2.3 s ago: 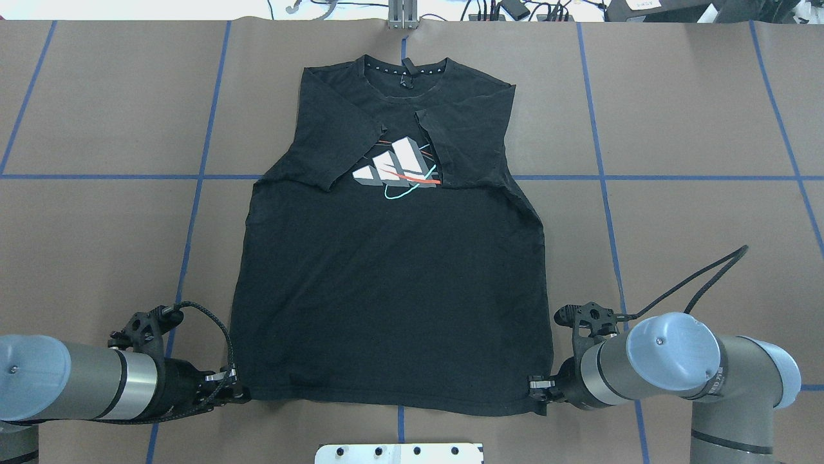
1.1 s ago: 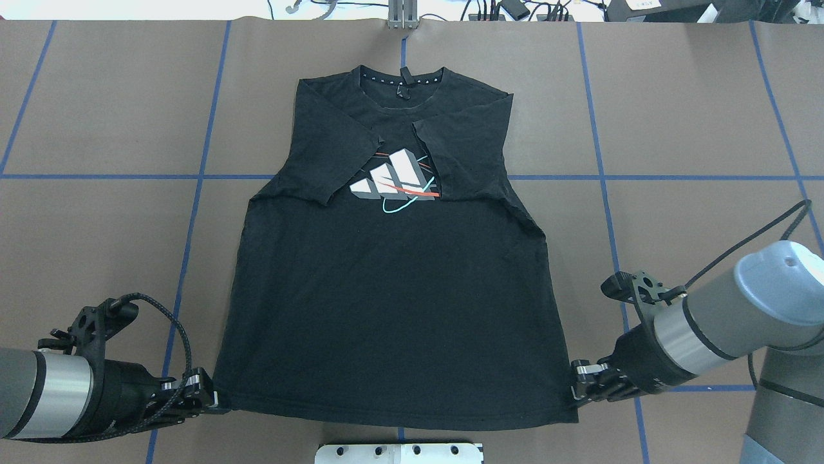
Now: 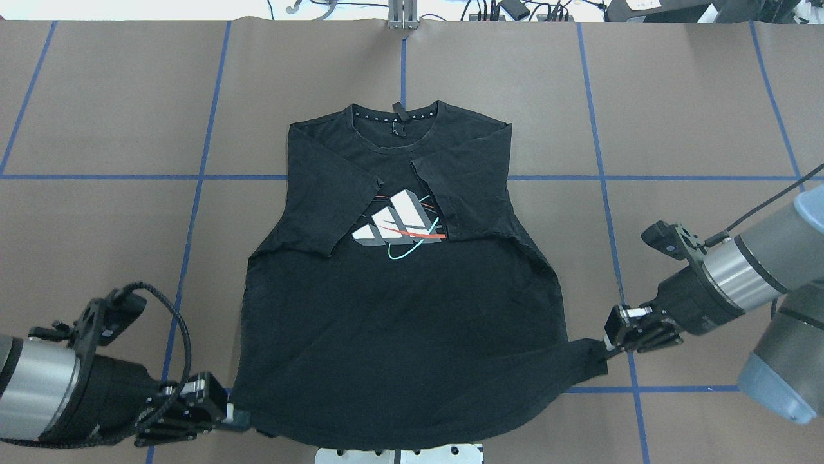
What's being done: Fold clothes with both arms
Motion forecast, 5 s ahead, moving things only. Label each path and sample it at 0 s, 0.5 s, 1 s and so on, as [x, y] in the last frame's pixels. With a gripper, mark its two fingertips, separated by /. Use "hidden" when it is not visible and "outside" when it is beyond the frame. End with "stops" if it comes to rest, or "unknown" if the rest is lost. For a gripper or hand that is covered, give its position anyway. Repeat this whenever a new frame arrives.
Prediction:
black T-shirt: [404, 287] [403, 258] [402, 229] [401, 210] [400, 203] [398, 197] [398, 192] [398, 188] stops
robot's left gripper: [248, 425]/[249, 425] [269, 294]/[270, 294] [267, 205]/[267, 205] [244, 172]/[244, 172] [253, 157]/[253, 156] [247, 147]/[247, 146] [253, 131]/[253, 131] [252, 120]/[252, 119] stops
robot's right gripper: [594, 356]/[595, 357] [576, 251]/[576, 251] [563, 184]/[564, 184] [542, 132]/[543, 132] [536, 110]/[536, 110] [532, 101]/[533, 101] [527, 92]/[527, 92] stops

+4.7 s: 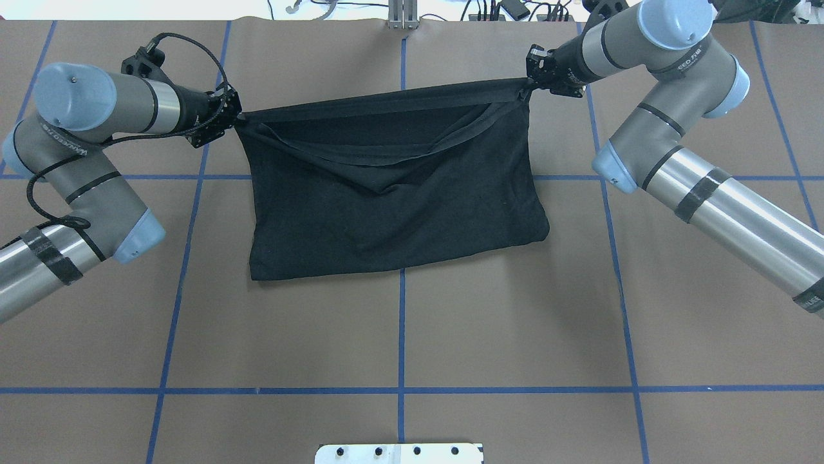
robot's left gripper: [245, 121]/[245, 120] [251, 115]/[252, 115] [261, 110]/[266, 103] [247, 118]/[273, 84] [247, 113]/[273, 77] [250, 107]/[277, 69] stops
robot's right gripper: [527, 86]/[528, 86] [523, 82]/[523, 83] [514, 78]/[516, 80] [510, 74]/[536, 93] [526, 117]/[562, 142] [515, 182]/[553, 203] [513, 211]/[552, 229] [517, 213]/[557, 231] [516, 218]/[553, 235] [527, 228]/[536, 232] [533, 239]/[534, 240]

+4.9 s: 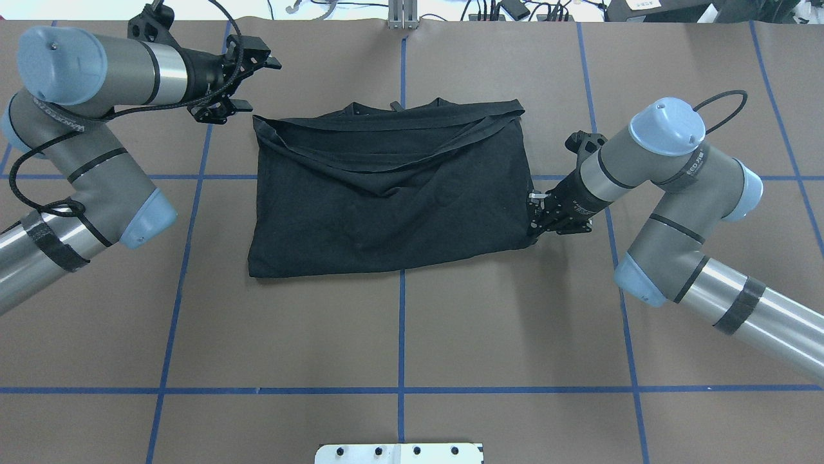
black T-shirt: [395, 191] [407, 212] [409, 258] [413, 278] [417, 298] [420, 314] stops
robot's left gripper: [251, 104]/[277, 66] [249, 102]/[275, 63] [249, 102]/[275, 63] [249, 103]/[276, 64] [249, 103]/[276, 64] [246, 120]/[274, 83] [232, 186]/[264, 156] [234, 232]/[269, 206] [244, 252]/[278, 229] [254, 264]/[284, 245] [271, 258]/[280, 252]
robot's right gripper: [531, 234]/[532, 234] [539, 270]/[540, 270] [510, 368]/[512, 368] [480, 429]/[482, 429] [459, 450]/[467, 451] [444, 404]/[491, 412] [463, 309]/[511, 326] [467, 280]/[514, 299] [471, 268]/[518, 288] [474, 263]/[521, 284] [476, 263]/[523, 284]

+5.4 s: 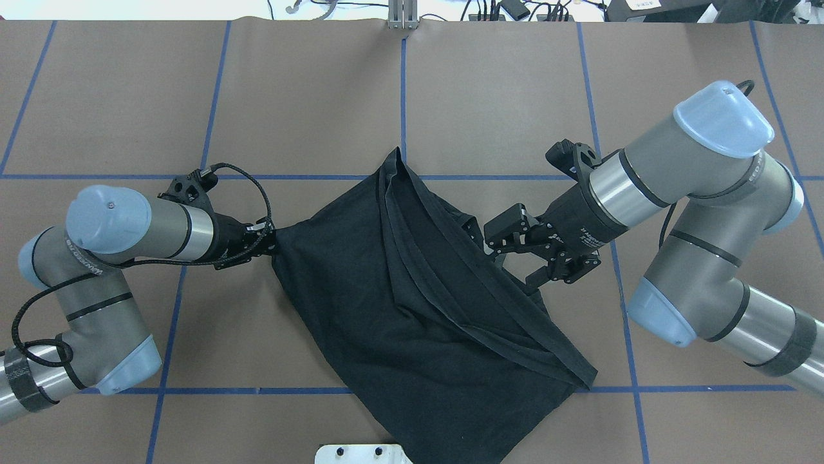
black T-shirt: [421, 314] [406, 295] [385, 264] [380, 241] [376, 223] [372, 214] stops
robot's left gripper: [276, 250]/[277, 250] [259, 221]/[260, 221] [273, 155]/[273, 154] [307, 98]/[307, 97] [334, 76]/[335, 76] [327, 68]/[328, 68] [319, 57]/[320, 57] [300, 49]/[326, 32] [261, 52]/[299, 29] [241, 64]/[279, 42] [235, 72]/[272, 50]
robot's right gripper: [477, 264]/[524, 285] [477, 262]/[524, 284] [480, 255]/[526, 277] [483, 250]/[528, 272] [485, 241]/[530, 263] [483, 235]/[528, 258] [481, 235]/[526, 258] [472, 239]/[516, 261] [444, 263]/[489, 278] [410, 291]/[462, 294] [398, 318]/[450, 312]

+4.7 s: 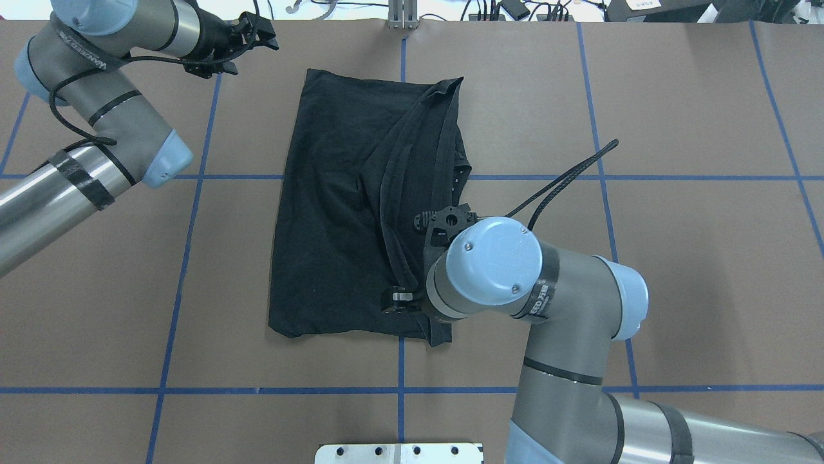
black T-shirt: [368, 209] [368, 209] [368, 209] [368, 209] [368, 209] [368, 209] [371, 212] [381, 221] [386, 226] stops
robot's right gripper: [400, 307]/[453, 306] [403, 319]/[452, 311] [413, 320]/[454, 309] [418, 320]/[450, 310] [427, 320]/[448, 313] [439, 315]/[439, 315] [447, 316]/[447, 316] [475, 340]/[475, 340] [487, 340]/[494, 339] [438, 306]/[486, 295] [396, 265]/[444, 253]

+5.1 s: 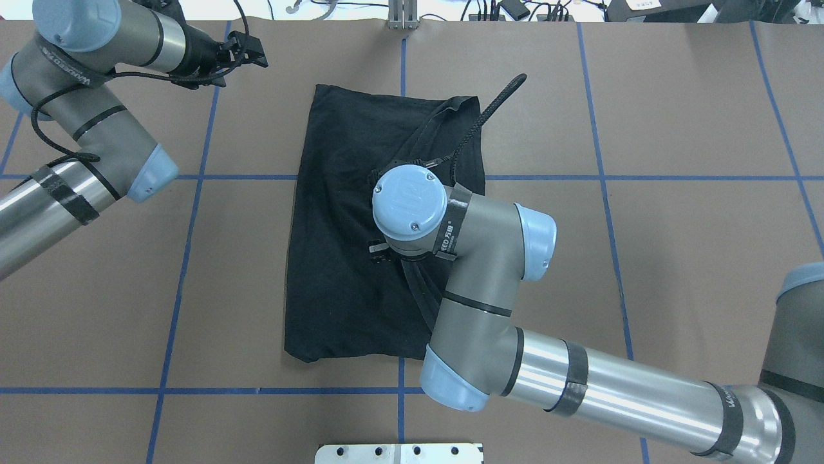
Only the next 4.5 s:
black T-shirt: [388, 227] [388, 227] [388, 227] [388, 227] [388, 227] [400, 232] [417, 240] stops
robot's right gripper: [392, 256]/[436, 245] [393, 241]/[412, 236] [393, 241]/[410, 236] [401, 238]/[401, 238] [419, 219]/[419, 219] [490, 246]/[491, 246] [517, 258]/[517, 258] [508, 243]/[533, 238] [464, 212]/[511, 203] [464, 185]/[506, 177]

